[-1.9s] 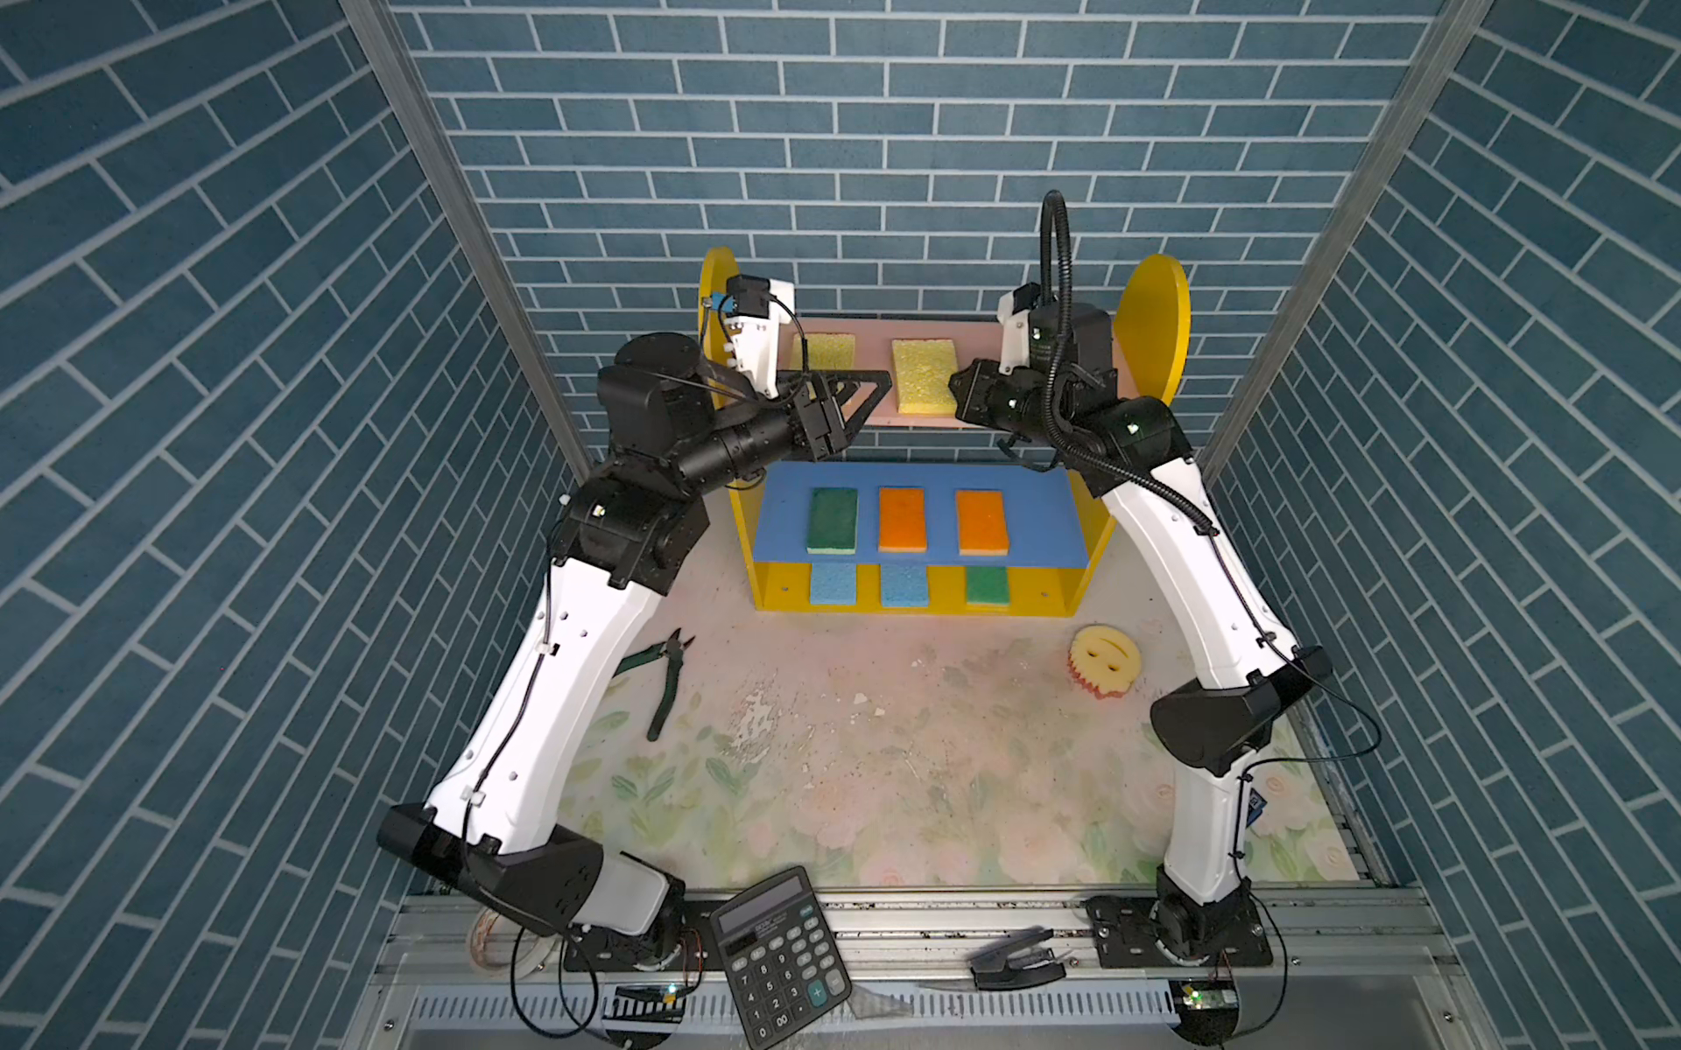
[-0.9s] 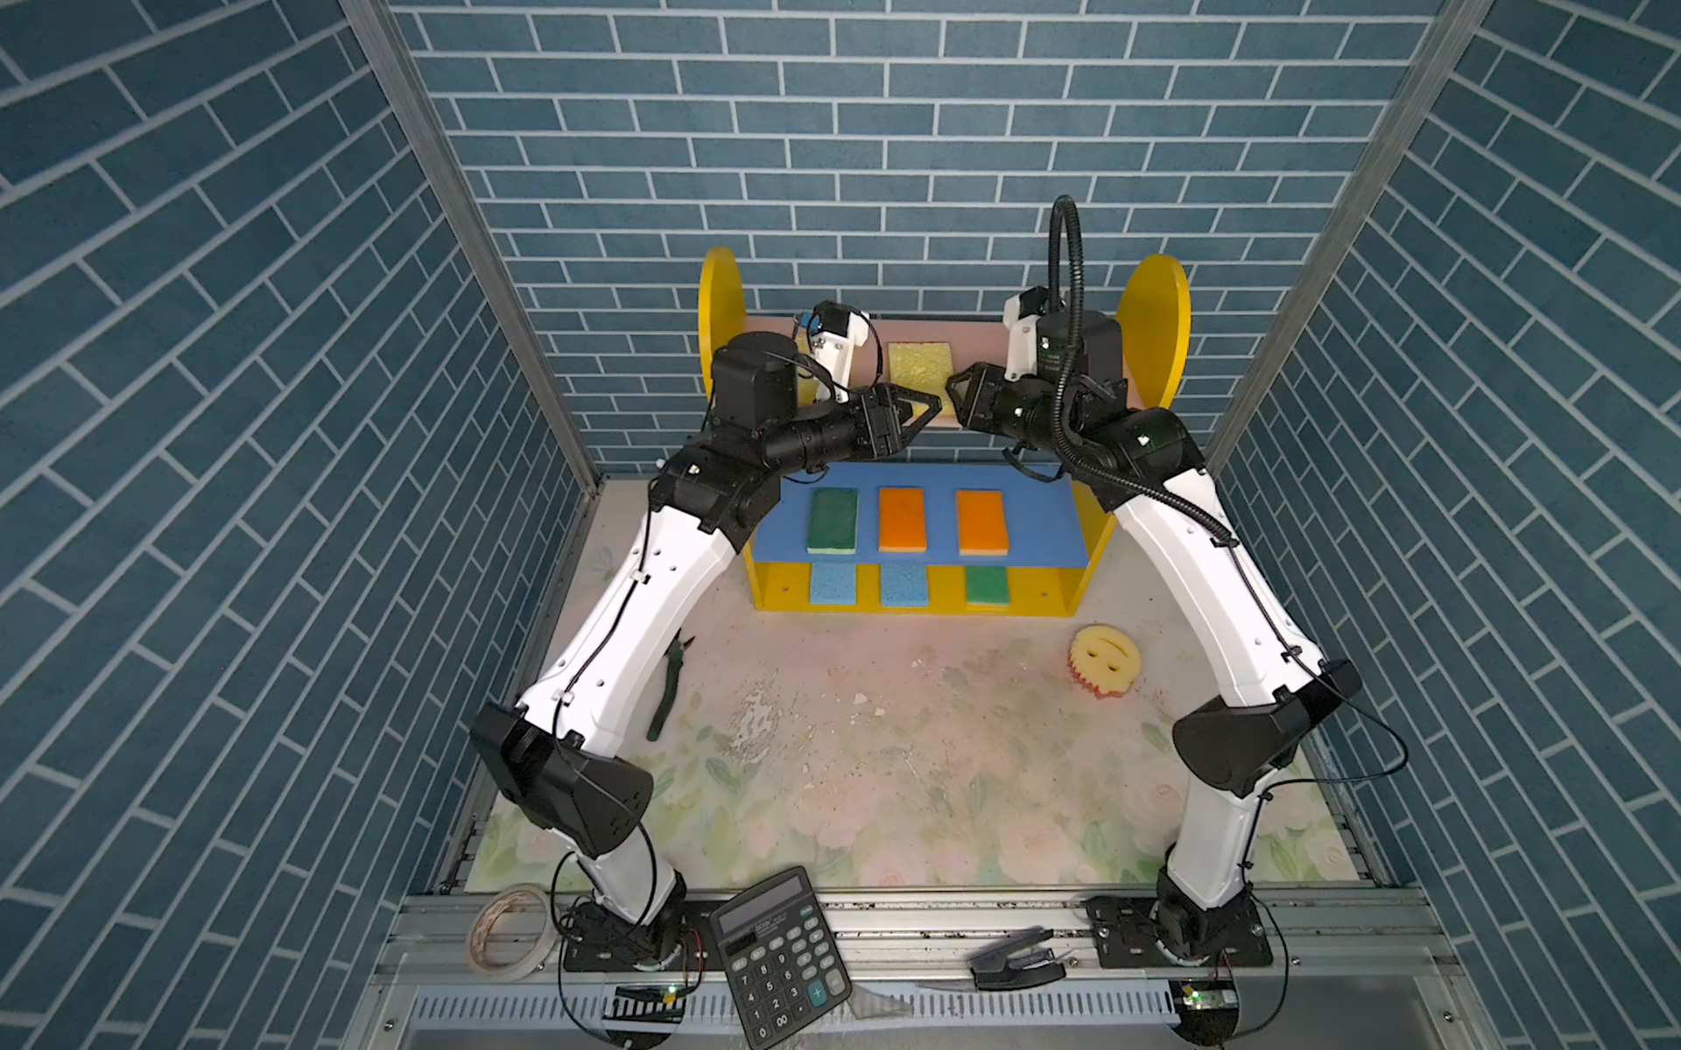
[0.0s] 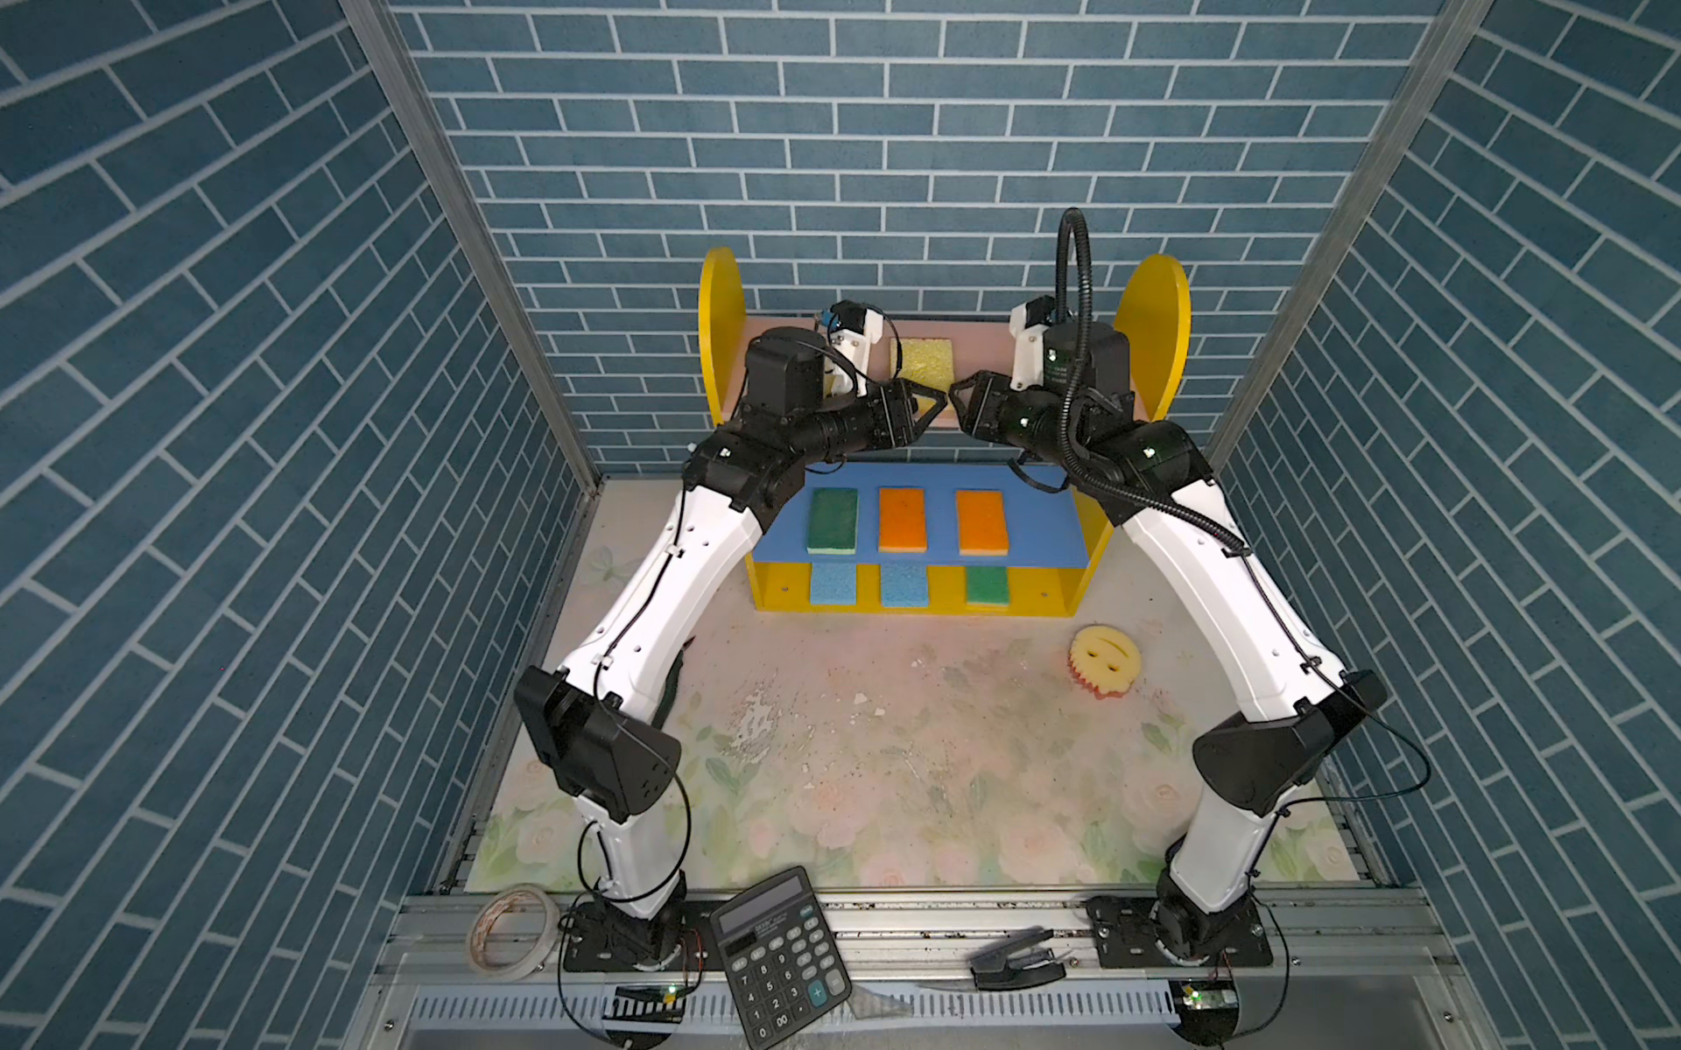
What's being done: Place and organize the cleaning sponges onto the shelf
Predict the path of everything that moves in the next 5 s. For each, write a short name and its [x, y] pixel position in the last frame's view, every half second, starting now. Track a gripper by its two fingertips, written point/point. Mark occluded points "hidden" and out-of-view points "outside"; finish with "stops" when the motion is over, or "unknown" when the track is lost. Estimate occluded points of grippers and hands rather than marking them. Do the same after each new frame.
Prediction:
round smiley sponge: [1103, 659] [1103, 659] [1103, 659] [1103, 659] [1103, 659] [1101, 659] [1034, 682] [978, 701] [953, 699] [929, 697] [913, 689]
robot's left gripper: [916, 402]/[943, 397] [918, 402]/[945, 398] [897, 376]/[926, 374] [844, 503]/[873, 507] [812, 627]/[843, 624] [819, 631]/[849, 626] [795, 639]/[828, 634] [813, 649]/[843, 641] [840, 666]/[870, 660] [876, 692]/[901, 689] [884, 690]/[905, 688]
robot's right gripper: [951, 389]/[977, 394] [952, 388]/[979, 393] [1005, 403]/[1033, 409] [1068, 518]/[1116, 527] [1091, 647]/[1159, 667] [1090, 653]/[1146, 676] [1035, 668]/[1087, 685] [945, 696]/[996, 698] [904, 672]/[950, 668] [927, 688]/[960, 689] [929, 694]/[938, 695]

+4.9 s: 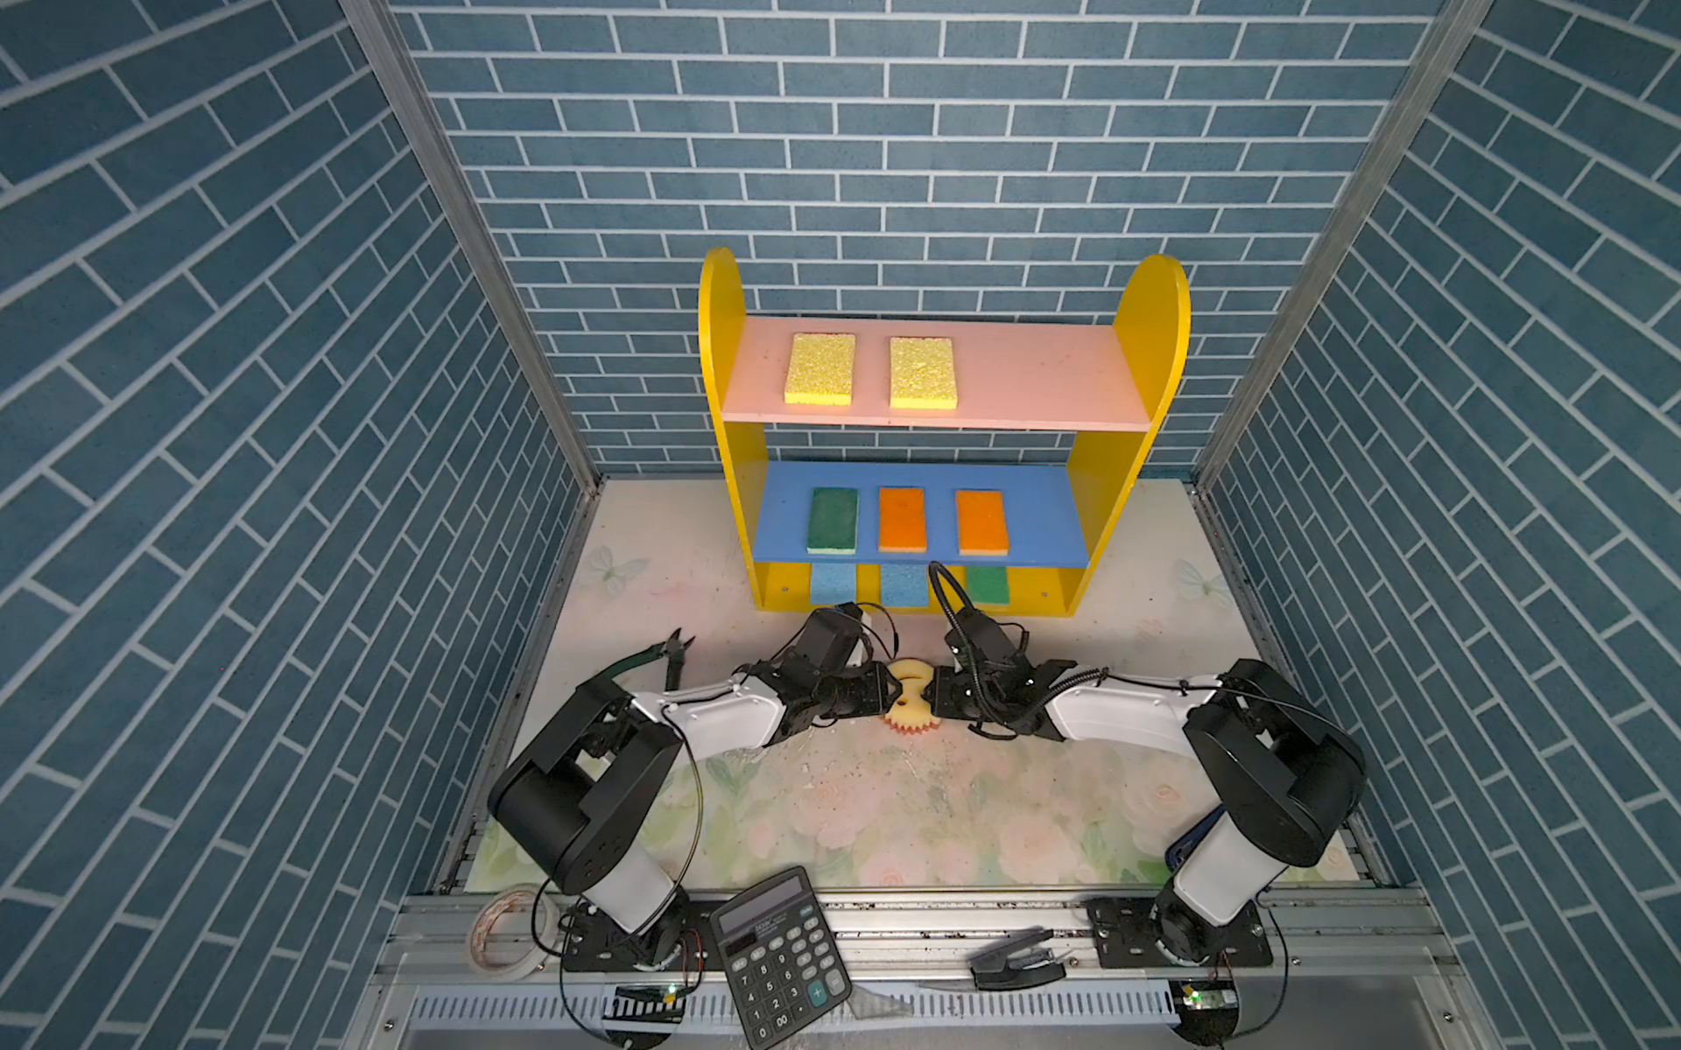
round smiley sponge: [911, 696] [918, 663] [925, 634] [923, 620] [921, 605] [915, 580] [916, 562] [976, 505] [1042, 443] [1073, 398] [1091, 385]
robot's left gripper: [884, 692]/[902, 690] [881, 642]/[915, 643] [883, 640]/[918, 640] [893, 624]/[908, 623] [891, 605]/[904, 604] [887, 584]/[898, 583] [884, 566]/[899, 564] [924, 497]/[951, 507] [1002, 434]/[1036, 454] [1026, 393]/[1065, 414] [1036, 371]/[1086, 403]
robot's right gripper: [926, 694]/[936, 695] [942, 656]/[951, 656] [940, 633]/[947, 632] [936, 622]/[944, 622] [948, 586]/[988, 587] [927, 577]/[945, 580] [931, 565]/[934, 567] [985, 500]/[989, 499] [1070, 440]/[1077, 440] [1092, 400]/[1099, 401] [1116, 388]/[1122, 391]

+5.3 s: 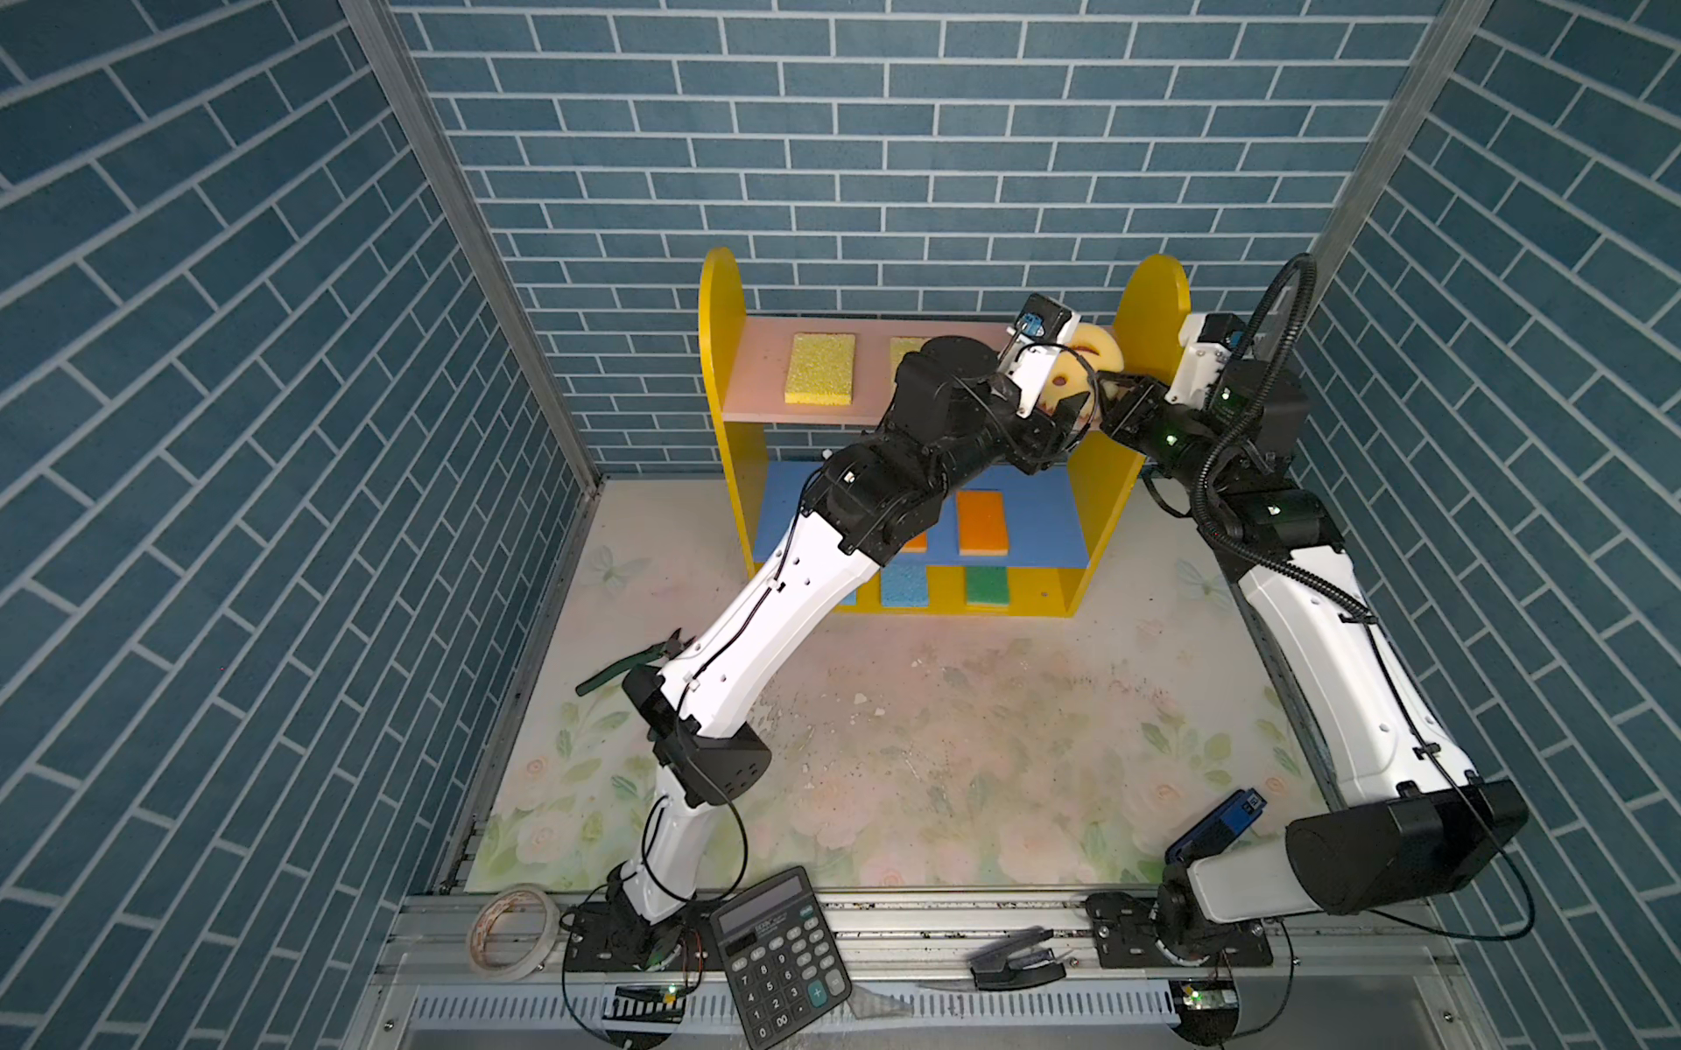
round smiley sponge: [1080, 375] [1060, 363] [1043, 357] [1043, 357] [1045, 358] [1044, 369] [1043, 377] [1045, 380] [1045, 380] [1041, 376] [1035, 370]
robot's left gripper: [1033, 362]/[1083, 394] [1012, 350]/[1062, 375] [1007, 351]/[1056, 370] [1012, 358]/[1059, 376] [1015, 363]/[1062, 379] [1012, 362]/[1058, 377] [1009, 360]/[1055, 375] [1011, 345]/[1058, 359] [974, 307]/[1025, 322] [970, 327]/[1021, 343] [969, 335]/[1020, 351]
robot's right gripper: [1097, 376]/[1102, 379] [1066, 364]/[1071, 367] [1057, 368]/[1062, 371] [1054, 367]/[1068, 376] [1054, 366]/[1074, 378] [1056, 364]/[1081, 379] [1056, 365]/[1084, 381] [1060, 374]/[1085, 384] [1062, 400]/[1062, 400] [1049, 396]/[1049, 396] [1043, 397]/[1044, 397]

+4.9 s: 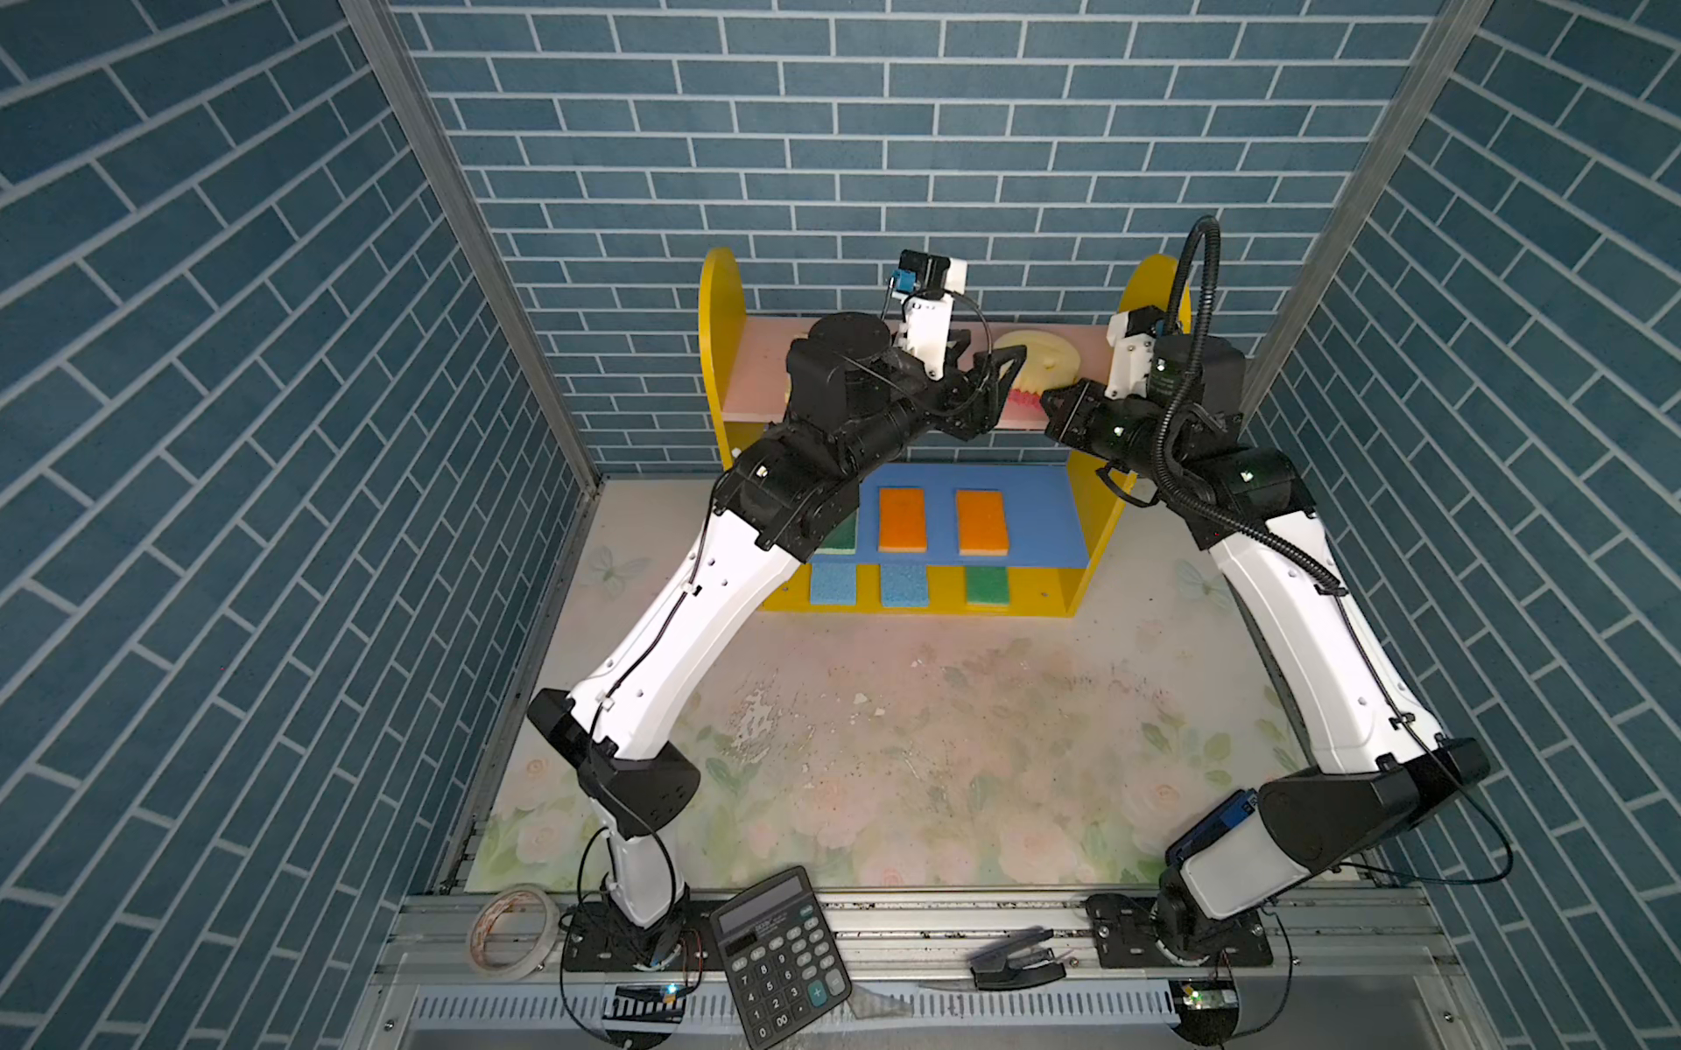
robot's left gripper: [969, 334]/[1020, 350] [956, 343]/[1007, 359] [828, 359]/[898, 381] [686, 488]/[781, 497] [618, 554]/[709, 543] [628, 591]/[708, 577] [633, 628]/[708, 618] [628, 651]/[700, 640] [656, 625]/[721, 627] [650, 647]/[715, 647] [645, 610]/[710, 608]
robot's right gripper: [1043, 397]/[1043, 397] [1054, 390]/[1055, 390] [1053, 400]/[1065, 405] [1053, 446]/[1114, 463] [1084, 503]/[1154, 522] [1077, 526]/[1146, 540] [1084, 594]/[1155, 599] [1096, 610]/[1168, 614] [1128, 638]/[1198, 646] [1152, 624]/[1218, 641] [1125, 622]/[1187, 632]

